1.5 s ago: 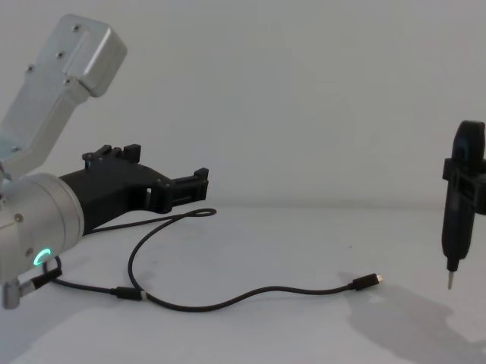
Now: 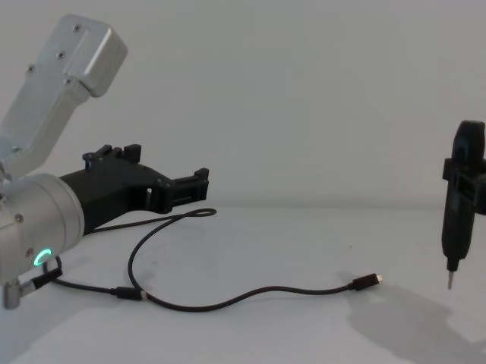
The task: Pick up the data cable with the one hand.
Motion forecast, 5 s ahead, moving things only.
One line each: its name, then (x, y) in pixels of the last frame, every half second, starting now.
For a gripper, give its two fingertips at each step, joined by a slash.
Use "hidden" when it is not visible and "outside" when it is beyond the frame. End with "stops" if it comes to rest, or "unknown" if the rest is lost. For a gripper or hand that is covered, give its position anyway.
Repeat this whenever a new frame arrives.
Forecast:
left gripper: (203, 175)/(134, 152) (211, 175)/(144, 150) (219, 175)/(154, 148) (230, 196)/(178, 161) (241, 222)/(201, 182) (257, 243)/(222, 202) (273, 262)/(242, 222) (284, 277)/(252, 241) (287, 292)/(253, 257) (290, 307)/(257, 271) (293, 311)/(263, 279)

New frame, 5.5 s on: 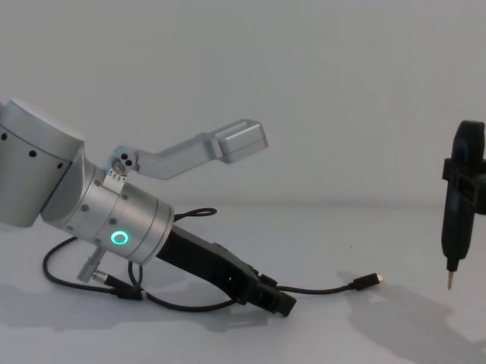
black voltage tester pen: (462, 196) (462, 196) (462, 196) (459, 169) (451, 142) (439, 150) (428, 166) (423, 178) (421, 188) stops
left gripper: (289, 306)/(270, 285) (281, 301)/(276, 291) (278, 300)/(276, 293) (280, 296)/(278, 289) (280, 293)/(277, 286) stops
right gripper: (460, 180)/(449, 169) (460, 180)/(449, 169) (460, 180)/(449, 169) (458, 153)/(447, 143) (451, 125)/(441, 114) (440, 132)/(430, 122) (429, 148)/(419, 138) (424, 160)/(414, 151) (423, 171)/(413, 161) stops

